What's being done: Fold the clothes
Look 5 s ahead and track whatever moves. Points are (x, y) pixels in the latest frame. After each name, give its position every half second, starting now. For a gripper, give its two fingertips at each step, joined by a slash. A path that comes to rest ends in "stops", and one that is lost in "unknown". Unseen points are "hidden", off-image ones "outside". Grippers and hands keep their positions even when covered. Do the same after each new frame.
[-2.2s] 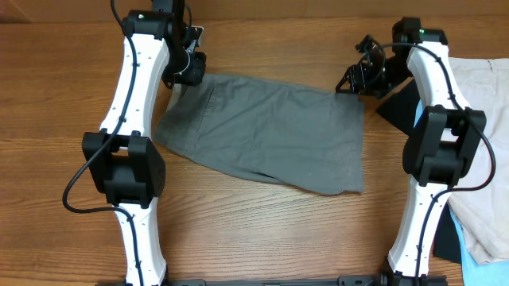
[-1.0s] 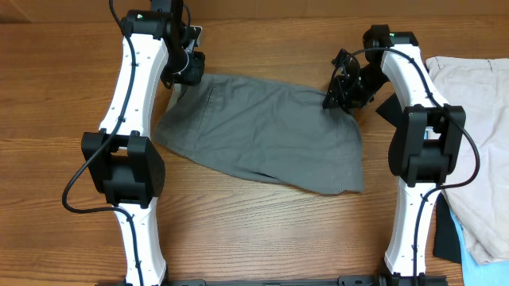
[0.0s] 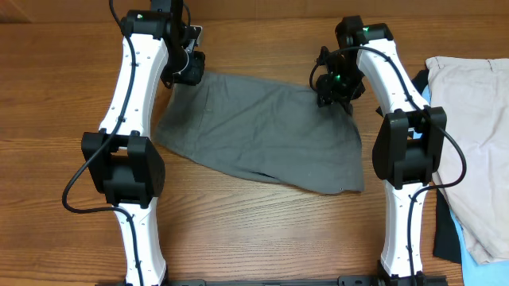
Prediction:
robot's left gripper: (191, 79)/(198, 80) (191, 79)/(198, 79) (191, 79)/(198, 80) (189, 75)/(201, 77) (184, 64)/(200, 65) (172, 74)/(190, 72) (184, 75)/(192, 74) (184, 86)/(192, 85) (190, 85)/(202, 87) (196, 86)/(196, 86) (193, 82)/(193, 82)
robot's right gripper: (320, 105)/(336, 101) (324, 100)/(341, 96) (326, 104)/(343, 100) (342, 103)/(343, 103) (341, 103)/(341, 103) (341, 103)/(341, 103) (340, 103)/(342, 103) (338, 103)/(341, 103) (338, 104)/(341, 104) (338, 104)/(338, 104) (339, 90)/(339, 90)

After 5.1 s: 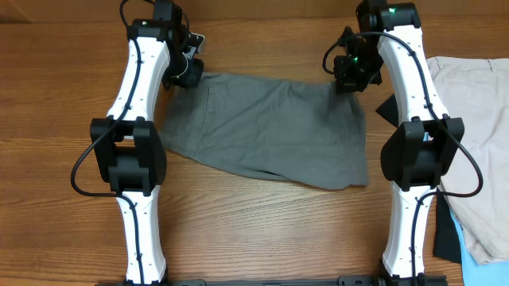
grey shorts: (271, 126) (268, 119) (265, 112) (262, 105) (260, 100) (258, 96) (257, 93) (259, 101) (256, 117) (257, 133) (258, 136)
robot's left gripper: (192, 84)/(192, 84) (191, 101)/(191, 101) (192, 114)/(192, 114) (189, 77)/(190, 77) (189, 65)/(189, 65) (185, 64)/(185, 64) (166, 67)/(167, 67) (162, 116)/(162, 116) (162, 141)/(162, 141) (168, 191)/(168, 191) (156, 203)/(180, 200)
robot's right gripper: (339, 93)/(339, 93) (337, 122)/(337, 122) (332, 111)/(333, 111) (329, 84)/(329, 84) (329, 63)/(329, 63) (330, 66)/(330, 66) (358, 80)/(358, 80) (358, 126)/(358, 126) (353, 153)/(353, 154) (349, 169)/(349, 169) (346, 176)/(361, 180)

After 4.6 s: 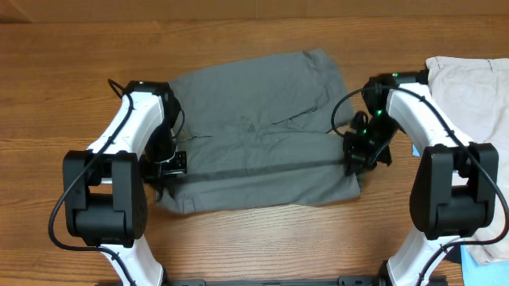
grey shorts: (258, 136) (258, 136) (258, 136) (258, 142) (259, 150) stops
robot's left gripper: (166, 197)/(172, 196) (154, 200)/(179, 196) (185, 161)/(186, 161) (204, 197)/(204, 197) (193, 203)/(193, 203) (188, 152)/(189, 152) (161, 130)/(166, 127) (172, 139)/(179, 134) (184, 138)/(192, 131) (177, 140)/(187, 133) (180, 139)/(188, 134)
robot's right gripper: (348, 175)/(350, 176) (347, 164)/(364, 168) (356, 140)/(356, 140) (351, 187)/(351, 187) (349, 181)/(349, 181) (345, 144)/(345, 144) (372, 119)/(403, 135) (378, 119)/(408, 136) stops

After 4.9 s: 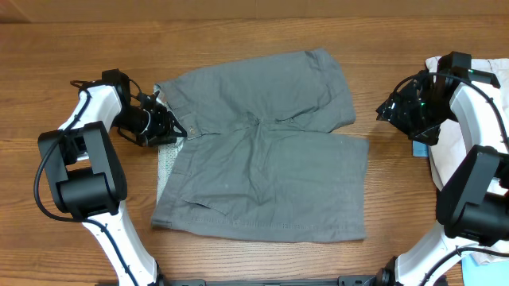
grey shorts: (260, 151) (260, 151) (260, 151) (260, 151) (260, 151) (260, 151) (256, 155) (249, 160) stops
robot's left gripper: (177, 139)/(186, 134) (179, 144)/(188, 138) (177, 149)/(187, 144) (179, 153)/(189, 148) (175, 157)/(186, 153) (186, 156)/(187, 156) (177, 160)/(177, 160) (155, 176)/(159, 175) (145, 134)/(146, 133) (149, 117)/(149, 117) (151, 124)/(151, 124)

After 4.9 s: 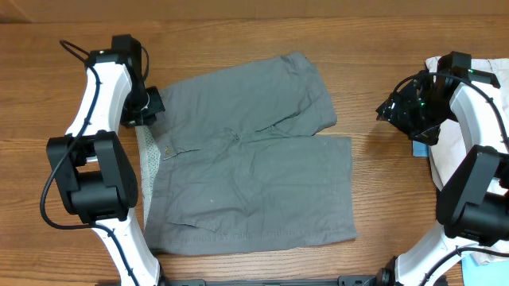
grey shorts: (246, 161) (244, 160) (242, 157) (236, 148) (231, 141) stops
robot's left gripper: (150, 124)/(150, 124) (151, 125)/(151, 125) (149, 108)/(149, 108) (157, 78)/(157, 78) (154, 59)/(154, 59) (147, 128)/(148, 128) (146, 177)/(146, 177) (140, 202)/(140, 202) (141, 219)/(141, 219) (143, 166)/(143, 166) (154, 149)/(154, 149)
robot's right gripper: (378, 118)/(409, 136) (378, 118)/(409, 136) (378, 118)/(409, 136) (378, 118)/(409, 136) (378, 118)/(409, 136) (369, 115)/(396, 135) (359, 118)/(386, 138) (318, 118)/(346, 131) (301, 115)/(325, 119) (309, 96)/(309, 96) (316, 108)/(316, 108)

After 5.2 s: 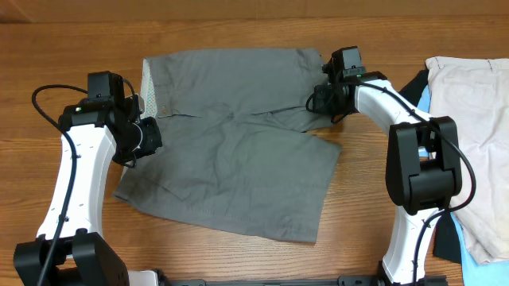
robot's left gripper: (154, 147)/(154, 147) (154, 146)/(154, 146) (153, 149)/(153, 149) (153, 154)/(153, 154) (149, 161)/(149, 161) (155, 154)/(155, 154) (145, 153)/(145, 153) (141, 167)/(148, 164) (143, 168)/(151, 164) stops
robot's right gripper: (320, 105)/(320, 105) (337, 92)/(338, 93) (353, 90)/(353, 90) (325, 144)/(325, 144) (322, 140)/(322, 140) (340, 138)/(340, 138) (340, 139)/(348, 141) (315, 200)/(326, 204) (307, 237)/(317, 244) (301, 228)/(313, 241) (305, 227)/(317, 243)

